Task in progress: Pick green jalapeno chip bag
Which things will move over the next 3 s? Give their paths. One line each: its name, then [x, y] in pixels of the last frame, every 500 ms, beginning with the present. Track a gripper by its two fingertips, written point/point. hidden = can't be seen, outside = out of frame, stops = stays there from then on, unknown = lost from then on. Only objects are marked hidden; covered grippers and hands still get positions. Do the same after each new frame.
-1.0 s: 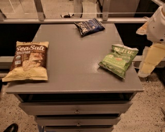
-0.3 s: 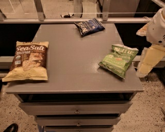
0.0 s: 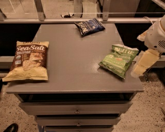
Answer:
green jalapeno chip bag: [119, 60] [119, 60] [119, 60] [118, 60] [116, 60] [115, 53] [114, 41]
robot gripper: [134, 75]/[138, 38] [126, 75]/[135, 44] [119, 74]/[131, 51] [114, 75]/[126, 54] [111, 71]/[118, 60] [112, 63]/[115, 57] [112, 48]/[115, 44]

